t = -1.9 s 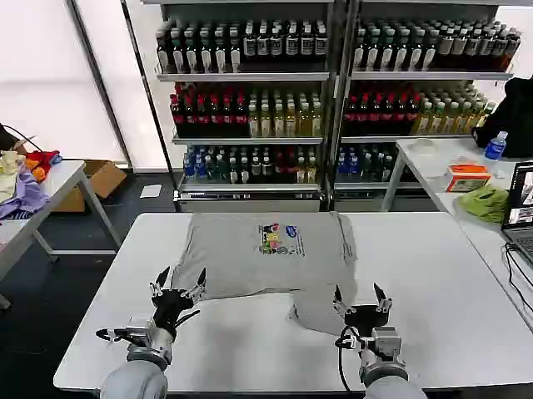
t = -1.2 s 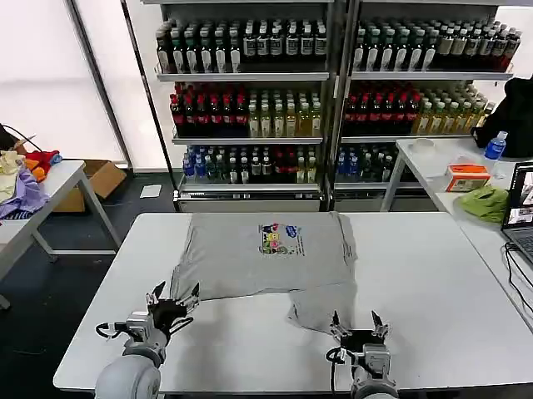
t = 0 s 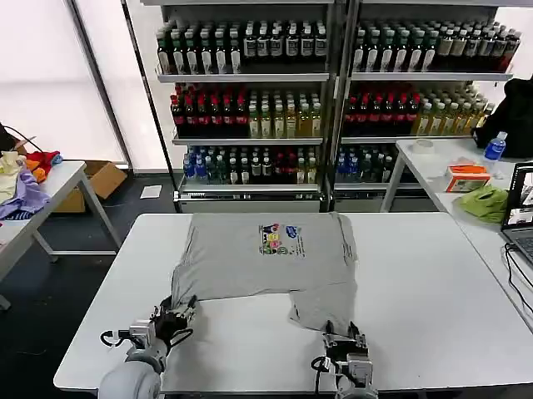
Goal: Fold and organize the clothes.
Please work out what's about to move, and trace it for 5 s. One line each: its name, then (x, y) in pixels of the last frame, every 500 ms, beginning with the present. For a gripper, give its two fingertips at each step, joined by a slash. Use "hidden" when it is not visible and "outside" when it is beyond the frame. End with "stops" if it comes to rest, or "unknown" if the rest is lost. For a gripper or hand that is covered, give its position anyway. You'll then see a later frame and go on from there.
gray printed shirt: (271, 261) (273, 262) (274, 263) (272, 255) (271, 246) (270, 240) stops
robot's left gripper: (186, 300)/(186, 300) (192, 303)/(192, 303) (190, 300)/(190, 300) (192, 271)/(192, 271) (200, 245)/(200, 245) (194, 230)/(218, 230) (192, 226)/(216, 226) (190, 226)/(215, 226) (187, 237)/(212, 237) (186, 244)/(210, 245) (191, 247)/(202, 247)
robot's right gripper: (339, 325)/(339, 325) (341, 324)/(341, 324) (353, 303)/(353, 303) (360, 266)/(360, 266) (348, 227)/(348, 227) (322, 219)/(348, 217) (323, 210)/(349, 211) (326, 209)/(352, 213) (340, 226)/(367, 228) (348, 241)/(375, 242) (354, 249)/(357, 249)

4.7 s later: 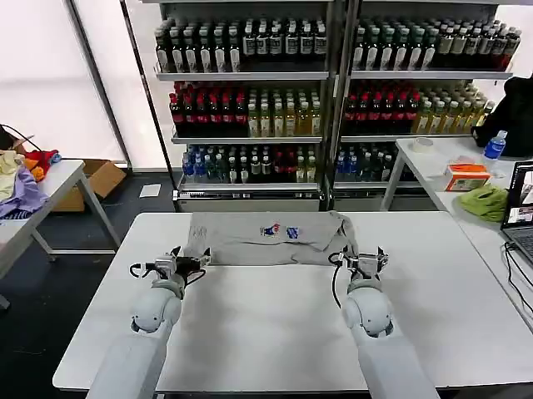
gray printed shirt: (270, 239) (271, 241) (272, 243) (274, 246) (280, 262) (288, 304) (288, 311) stops
robot's left gripper: (185, 245)/(210, 246) (196, 250)/(197, 250) (197, 259)/(197, 259) (192, 257)/(192, 257) (186, 274)/(186, 274) (172, 325)/(203, 331) (174, 345)/(208, 352) (161, 285)/(195, 292) (188, 246)/(215, 253) (194, 244)/(218, 249) (193, 245)/(216, 250)
robot's right gripper: (346, 245)/(373, 246) (353, 254)/(353, 254) (355, 262)/(355, 262) (364, 261)/(364, 261) (382, 298)/(382, 298) (382, 340)/(419, 346) (395, 330)/(435, 338) (376, 259)/(410, 259) (353, 225)/(381, 222) (336, 224)/(361, 220) (326, 225)/(350, 222)

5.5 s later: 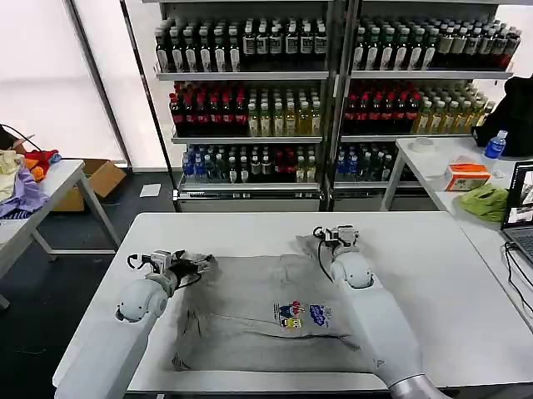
gray printed shirt: (288, 311) (288, 311) (288, 312) (287, 313) (287, 313) (288, 318) (288, 326) (290, 333) stops
robot's left gripper: (190, 251)/(213, 255) (198, 259)/(199, 259) (206, 269)/(206, 269) (205, 260)/(205, 260) (200, 250)/(200, 250) (202, 258)/(202, 258) (205, 282)/(205, 282) (207, 301)/(208, 301) (192, 302)/(218, 311) (181, 293)/(210, 299) (180, 308)/(208, 311)
robot's right gripper: (322, 231)/(345, 229) (332, 238)/(332, 238) (333, 243)/(333, 243) (329, 235)/(329, 235) (332, 225)/(332, 225) (358, 243)/(358, 243) (386, 274)/(386, 274) (389, 297)/(389, 297) (375, 304)/(406, 305) (392, 280)/(428, 283) (394, 272)/(430, 275)

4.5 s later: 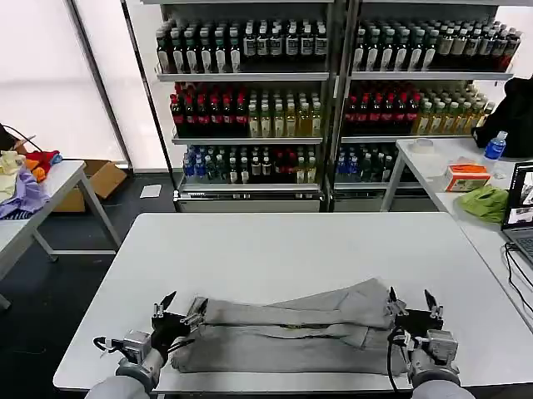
gray printed shirt: (290, 334) (290, 334) (291, 334) (289, 334) (255, 328) (221, 323) (197, 318) (209, 319) (220, 320) stops
robot's left gripper: (181, 293)/(210, 299) (180, 308)/(208, 311) (192, 320)/(192, 320) (200, 325)/(200, 325) (182, 308)/(182, 308) (80, 278)/(80, 278) (136, 286)/(136, 286) (201, 293)/(201, 293) (247, 296)/(247, 296) (254, 294)/(282, 302) (264, 284)/(291, 288)
robot's right gripper: (392, 280)/(428, 283) (394, 272)/(430, 275) (392, 267)/(429, 270) (392, 264)/(429, 267) (387, 263)/(423, 266) (380, 261)/(416, 264) (383, 267)/(420, 271) (386, 274)/(425, 278) (391, 282)/(431, 288) (386, 284)/(425, 289) (373, 282)/(409, 285)

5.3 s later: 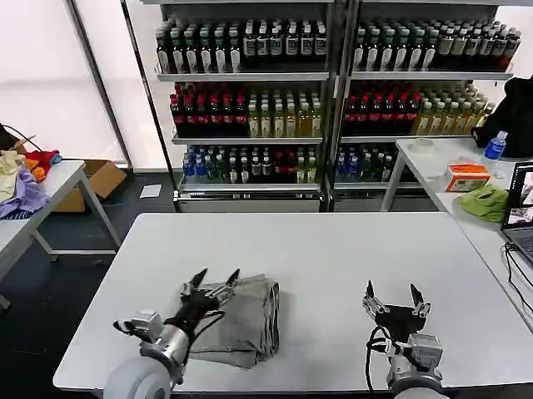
gray printed shirt: (223, 321) (223, 321) (223, 321) (216, 319) (199, 313) (182, 308) (149, 297) (168, 296) (227, 300) (258, 304) (275, 306)
robot's left gripper: (214, 269)/(241, 269) (170, 293)/(199, 292) (169, 307)/(197, 306) (186, 317)/(186, 317) (194, 316)/(194, 316) (160, 292)/(160, 292) (104, 271)/(104, 271) (159, 276)/(159, 276) (263, 288)/(263, 288) (299, 280)/(327, 284) (272, 266)/(299, 267)
robot's right gripper: (371, 277)/(407, 279) (368, 275)/(403, 277) (368, 274)/(403, 276) (368, 273)/(403, 276) (368, 272)/(403, 274) (365, 269)/(400, 271) (365, 270)/(400, 271) (370, 277)/(405, 279) (369, 285)/(404, 288) (363, 286)/(397, 288) (338, 282)/(368, 286)

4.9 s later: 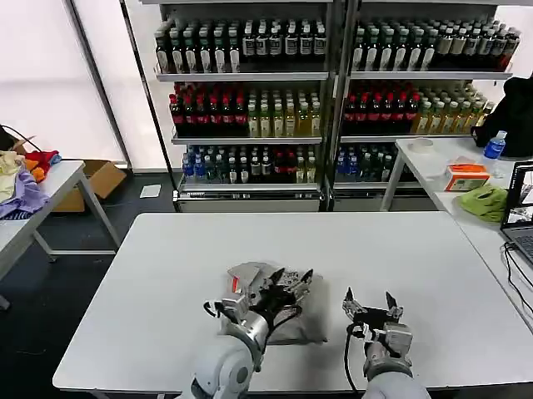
gray printed shirt: (275, 306) (275, 306) (275, 306) (283, 304) (311, 299) (319, 297) (326, 295) stops
robot's left gripper: (289, 270)/(316, 271) (224, 260)/(252, 259) (194, 264)/(223, 262) (181, 262)/(211, 260) (179, 263)/(209, 260) (187, 272)/(217, 270) (192, 276)/(222, 274) (192, 281)/(222, 279) (192, 283)/(221, 281) (191, 285)/(221, 283) (187, 290)/(217, 288)
robot's right gripper: (348, 284)/(379, 288) (313, 284)/(338, 289) (313, 292)/(313, 292) (322, 283)/(322, 283) (352, 276)/(352, 276) (356, 267)/(386, 267) (342, 273)/(373, 271) (339, 301)/(370, 299) (338, 311)/(368, 312) (334, 265)/(365, 265) (314, 237)/(341, 235)

